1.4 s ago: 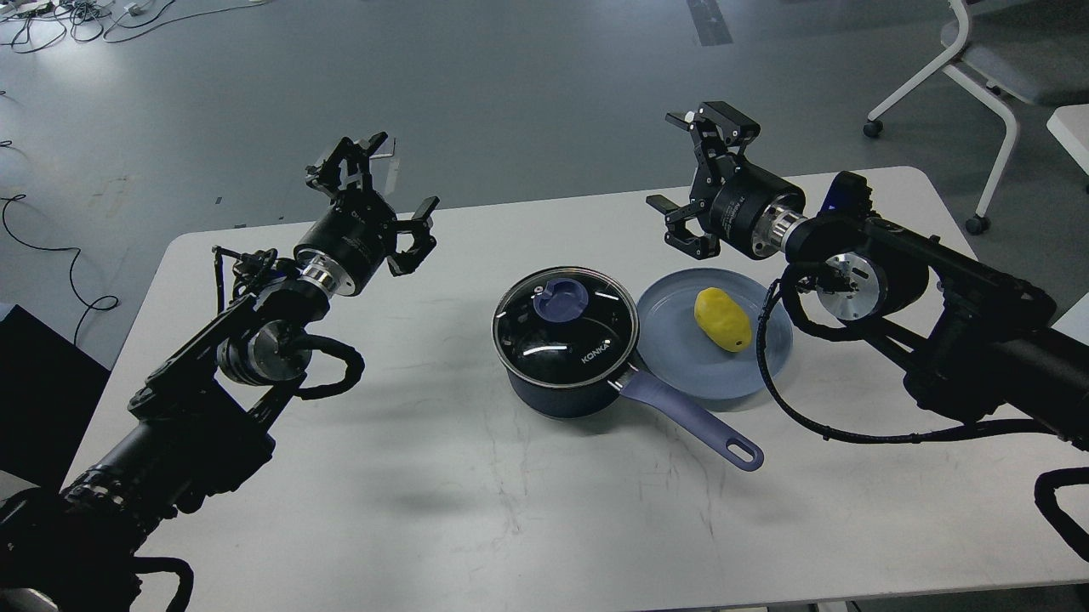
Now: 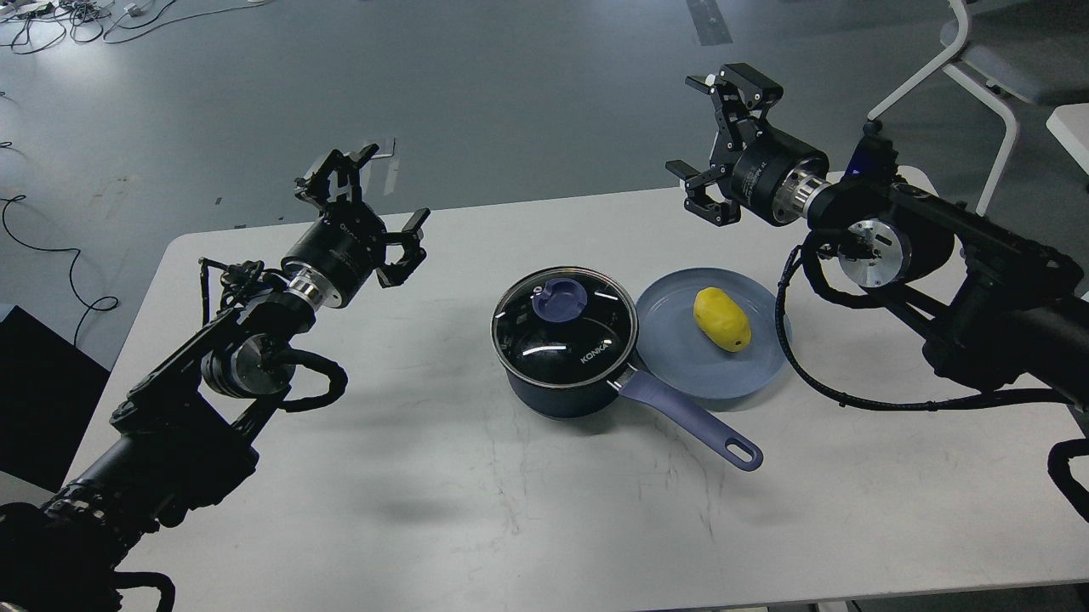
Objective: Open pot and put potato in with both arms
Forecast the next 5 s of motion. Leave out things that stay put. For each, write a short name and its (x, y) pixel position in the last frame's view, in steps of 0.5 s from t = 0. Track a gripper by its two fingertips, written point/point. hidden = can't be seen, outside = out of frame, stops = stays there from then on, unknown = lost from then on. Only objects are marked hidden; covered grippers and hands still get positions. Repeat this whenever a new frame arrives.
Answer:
robot's left gripper: (366, 143)/(417, 200) (370, 142)/(421, 198) (371, 107)/(411, 170) (478, 101)/(433, 108) (569, 264)/(520, 210) (595, 299)/(552, 240) (612, 324)/(571, 266) (604, 319)/(561, 265) (599, 315)/(570, 280) (597, 312)/(575, 286) (600, 304)/(579, 280)
robot's right gripper: (694, 77)/(672, 155) (705, 73)/(683, 152) (748, 66)/(723, 144) (817, 85)/(781, 160) (845, 100)/(808, 173) (845, 106)/(809, 178) (850, 111)/(814, 184) (855, 114)/(819, 186) (858, 123)/(822, 194) stops

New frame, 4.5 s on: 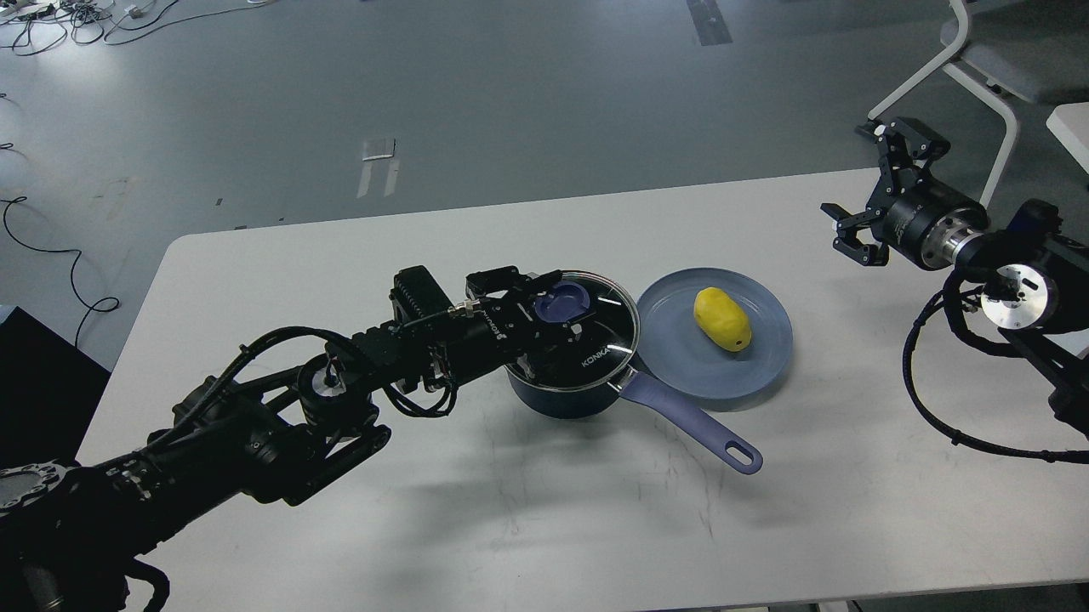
glass lid with blue knob: (568, 326) (575, 318) (489, 269) (392, 321) (373, 376) stops
yellow potato: (721, 318) (721, 318) (721, 318) (721, 318) (721, 318) (721, 318) (721, 318) (721, 318) (694, 269) (665, 219) (569, 264)
robot's left gripper: (597, 312)/(575, 287) (602, 301)/(581, 277) (514, 235)/(492, 212) (397, 305)/(374, 285) (384, 360)/(361, 344) (391, 363)/(341, 334) (382, 194)/(348, 210) (335, 68)/(351, 145) (324, 97)/(341, 170) (323, 118)/(337, 189) (319, 115)/(335, 186)
robot's right gripper: (864, 128)/(829, 198) (865, 128)/(830, 198) (863, 126)/(828, 197) (862, 124)/(828, 195) (852, 130)/(821, 201) (853, 131)/(821, 202) (796, 137)/(791, 206) (712, 269)/(762, 265) (685, 311)/(720, 304) (682, 272)/(692, 268) (543, 297)/(564, 274)

